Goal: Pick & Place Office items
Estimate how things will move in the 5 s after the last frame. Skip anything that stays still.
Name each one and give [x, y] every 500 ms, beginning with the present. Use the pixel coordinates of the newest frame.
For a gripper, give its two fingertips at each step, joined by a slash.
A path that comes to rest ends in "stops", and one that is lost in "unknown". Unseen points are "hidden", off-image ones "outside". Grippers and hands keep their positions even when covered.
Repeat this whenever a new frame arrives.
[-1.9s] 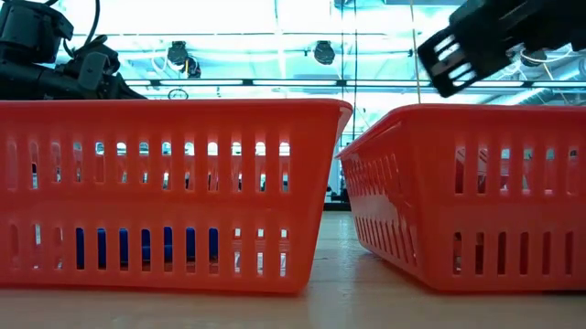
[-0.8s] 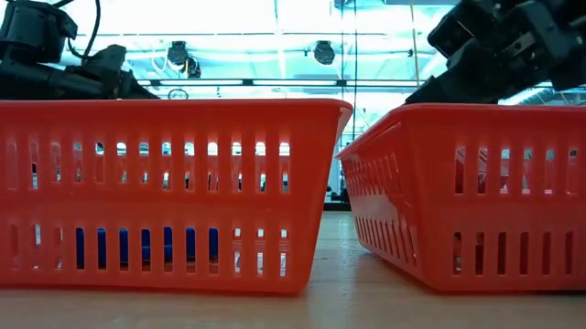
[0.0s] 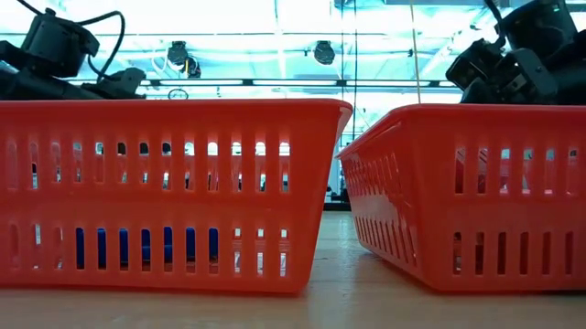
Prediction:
robot's left gripper: [179, 145]/[184, 134] [189, 144]/[196, 132] [230, 167]/[250, 159] [248, 184]/[267, 184] [245, 205]/[260, 208] [246, 201]/[256, 210] [247, 208]/[255, 212] [249, 207]/[259, 210] [251, 208]/[263, 209] [253, 204]/[274, 205] [255, 203]/[276, 205]

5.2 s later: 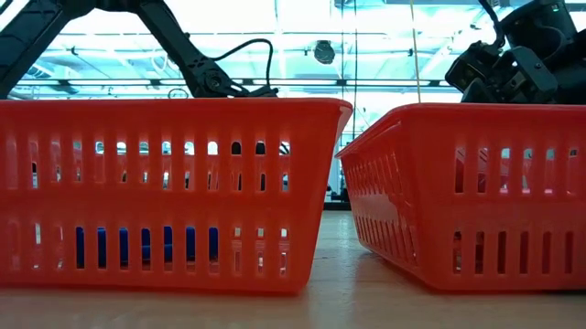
pale plastic box: hidden hidden hidden hidden hidden hidden [243, 78] [317, 97] [336, 106] [337, 102] [342, 92]
robot's left gripper: [255, 207]/[274, 210] [260, 209]/[273, 211] [254, 162]/[266, 162] [231, 130]/[241, 124] [211, 114]/[212, 98] [209, 84]/[203, 62] [245, 93]/[242, 85] [309, 97]/[313, 112] [328, 100]/[331, 124] [329, 89]/[333, 113] [335, 77]/[340, 101]
robot's right gripper: [421, 141]/[415, 150] [421, 141]/[415, 150] [421, 142]/[415, 151] [421, 142]/[415, 151] [418, 133]/[412, 143] [422, 89]/[412, 103] [422, 87]/[411, 102] [406, 93]/[398, 114] [366, 75]/[358, 114] [342, 92]/[343, 125] [343, 85]/[341, 119]

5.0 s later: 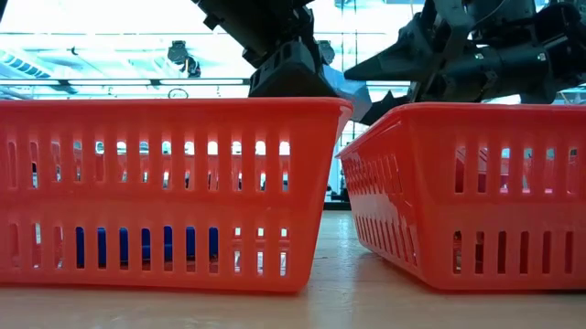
pale plastic box: [342, 92] [348, 84] [353, 77] [353, 74] [357, 69] [366, 58] [414, 30] [458, 3] [497, 13] [531, 71] [555, 112]
robot's left gripper: [335, 77]/[340, 101] [342, 66]/[348, 89] [341, 65]/[346, 89] [340, 66]/[345, 90] [340, 62]/[351, 86] [330, 54]/[342, 82] [326, 41]/[331, 55] [263, 34]/[254, 13] [211, 7]/outside [209, 7]/outside [210, 9]/outside
robot's right gripper: [343, 85]/[341, 119] [349, 58]/[340, 97] [350, 65]/[343, 93] [351, 68]/[345, 88] [354, 65]/[347, 84] [365, 50]/[356, 70] [417, 15]/[403, 36] outside/[430, 8] outside/[465, 1] [583, 73]/[519, 100] outside/[522, 136]

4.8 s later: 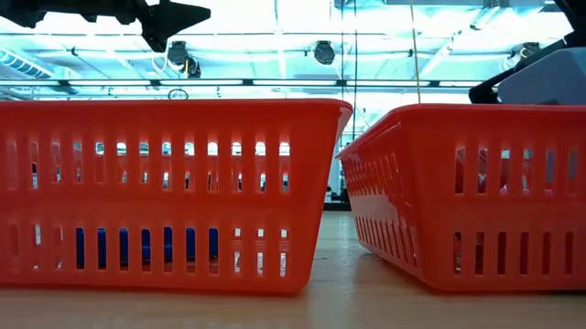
pale plastic box: [552, 106] [559, 120] [566, 134] [556, 141] [540, 146] [529, 147] stops
red plastic basket: [478, 196] [478, 196] [478, 196] [473, 196] [468, 197] [461, 197] stops
robot's right gripper: outside/[525, 135] outside/[512, 106] outside/[557, 77] outside/[557, 96] [521, 110]/[481, 132] [463, 89]/[441, 102] [394, 105]/[386, 110] [355, 133]/[357, 135] [342, 168]/[349, 169] [312, 191]/[318, 190] [310, 211]/[314, 208]

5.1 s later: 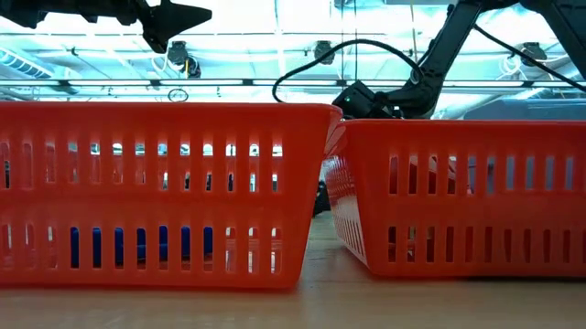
robot's left gripper: [212, 11]/outside [211, 10]/outside [211, 10]/outside [212, 9]/outside [212, 8]/outside [212, 9]/outside [212, 9]/outside [211, 10]/outside [211, 10]/outside [239, 64]/[246, 48] [272, 124]/[284, 114]
robot's right gripper: [313, 214]/[316, 211] [309, 211]/[311, 209] [304, 207]/[308, 205] [305, 207]/[309, 205] [302, 204]/[304, 202] [303, 205]/[304, 204] [293, 199]/[296, 193] [289, 204]/[289, 201] [293, 211]/[295, 209] [322, 150]/[320, 161] [385, 36]/[369, 56]

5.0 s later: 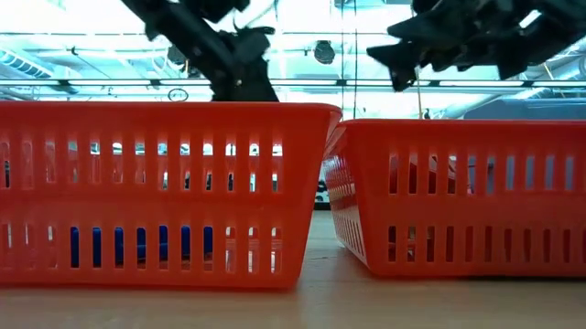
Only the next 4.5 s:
robot's left gripper: [272, 124]/[284, 114] [285, 175]/[293, 178] [275, 201]/[282, 204] [276, 202]/[280, 205] [274, 209]/[277, 211] [284, 166]/[286, 167] [307, 112]/[309, 109] [306, 67]/[307, 60] [307, 62]/[307, 55] [308, 58]/[308, 50]
robot's right gripper: [385, 36]/[369, 56] [401, 35]/[384, 55] [402, 39]/[384, 58] [402, 40]/[385, 59] [402, 40]/[385, 59] [402, 41]/[385, 61] [402, 47]/[386, 67] [385, 80]/[374, 94] [348, 76]/[344, 86] [337, 61]/[336, 81]

